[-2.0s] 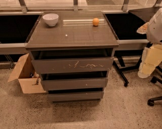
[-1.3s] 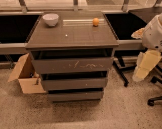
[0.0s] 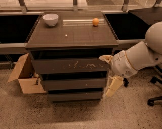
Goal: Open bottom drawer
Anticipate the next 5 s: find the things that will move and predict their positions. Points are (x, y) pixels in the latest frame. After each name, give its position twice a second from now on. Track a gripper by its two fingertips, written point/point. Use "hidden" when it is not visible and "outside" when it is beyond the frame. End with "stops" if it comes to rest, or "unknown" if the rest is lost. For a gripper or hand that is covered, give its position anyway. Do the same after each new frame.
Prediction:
robot gripper: (99, 58)/(106, 98) (95, 66)/(103, 103) (92, 74)/(101, 109) (90, 83)/(99, 115) (89, 86)/(98, 117) (92, 90)/(100, 119) (97, 96)/(103, 122) (96, 95)/(102, 120) (95, 95)/(101, 119) (95, 96)/(100, 118) (94, 95)/(99, 116)

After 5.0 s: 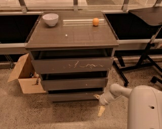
robot gripper: (94, 95)/(99, 116) (93, 93)/(97, 112) (93, 92)/(97, 112) (92, 91)/(97, 111) (92, 90)/(96, 110) (92, 89)/(95, 108) (92, 88)/(94, 107) (91, 90)/(92, 104) (90, 91)/(91, 99) (90, 94)/(91, 99) (90, 95)/(91, 99)

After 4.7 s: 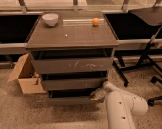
grey drawer: (75, 98) (75, 98) (75, 98) (75, 98) (75, 98) (75, 98) (75, 98) (75, 98) (75, 100) (75, 102) (75, 103)
robot gripper: (90, 95)/(91, 99) (90, 95)/(91, 99) (90, 96)/(91, 99) (91, 95)/(91, 100) (91, 92)/(92, 103) (92, 89)/(94, 106) (91, 90)/(94, 109) (90, 93)/(93, 110) (89, 97)/(90, 106) (89, 102)/(89, 104) (89, 103)/(90, 104)

